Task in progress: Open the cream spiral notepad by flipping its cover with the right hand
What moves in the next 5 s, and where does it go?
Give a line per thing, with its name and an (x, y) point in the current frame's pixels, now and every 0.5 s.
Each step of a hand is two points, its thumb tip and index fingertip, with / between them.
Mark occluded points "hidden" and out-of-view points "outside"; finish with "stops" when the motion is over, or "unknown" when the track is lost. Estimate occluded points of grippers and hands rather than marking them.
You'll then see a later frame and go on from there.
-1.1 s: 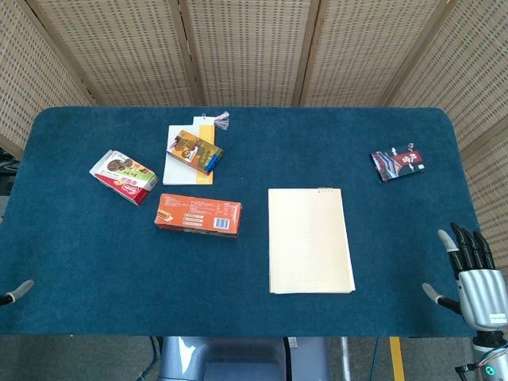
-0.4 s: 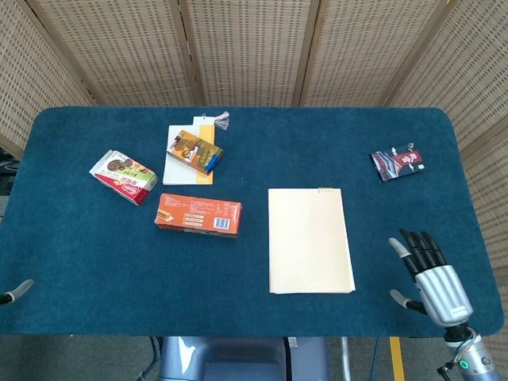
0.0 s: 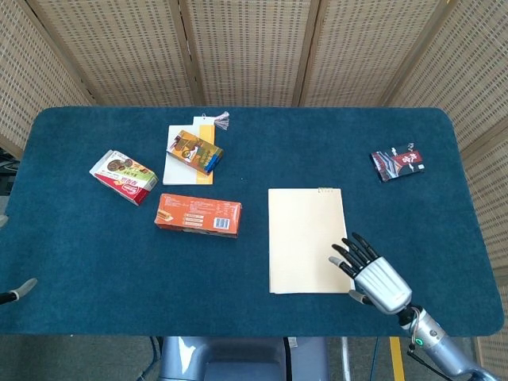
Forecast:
cream spiral notepad: (310, 240) (310, 240) (310, 240) (310, 240) (310, 240) (310, 240) (307, 236) (302, 227) (297, 219) (293, 211) (292, 210)
left robot hand: (36, 280)/(7, 217) (40, 279)/(14, 216) (41, 280)/(16, 217) (43, 281)/(17, 217) (43, 281)/(19, 217) (43, 281)/(19, 217) (43, 281)/(19, 217) (44, 281)/(20, 217) (44, 281)/(20, 217) (44, 280)/(21, 216) (47, 281)/(25, 217)
right robot hand: (350, 292)/(330, 258) (341, 297)/(318, 268) (335, 295)/(317, 272) (333, 293)/(318, 275) (333, 292)/(319, 275) (333, 291)/(319, 274) (331, 286)/(317, 268) (327, 276)/(315, 258) (321, 265)/(309, 247) (320, 250)/(308, 232) (321, 244)/(310, 228)

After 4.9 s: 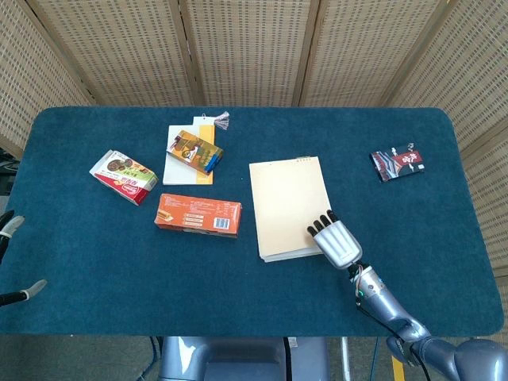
cream spiral notepad: (292, 210) (294, 212) (301, 232) (308, 268) (314, 293) (313, 296) (312, 285) (312, 264) (313, 250) (311, 246) (310, 252)
left robot hand: (46, 281)/(24, 217) (49, 282)/(29, 219) (52, 284)/(33, 220) (56, 286)/(39, 222) (56, 286)/(40, 222) (57, 286)/(42, 223) (55, 284)/(38, 221) (53, 278)/(35, 215) (54, 271)/(36, 209) stops
right robot hand: (320, 245)/(309, 229) (325, 245)/(314, 231) (333, 263)/(322, 253) (337, 302)/(329, 297) (337, 332)/(330, 331) (337, 308)/(330, 305) (338, 246)/(333, 232) (341, 191)/(340, 175) (343, 169)/(345, 143) (347, 168)/(361, 119) (360, 167)/(381, 116)

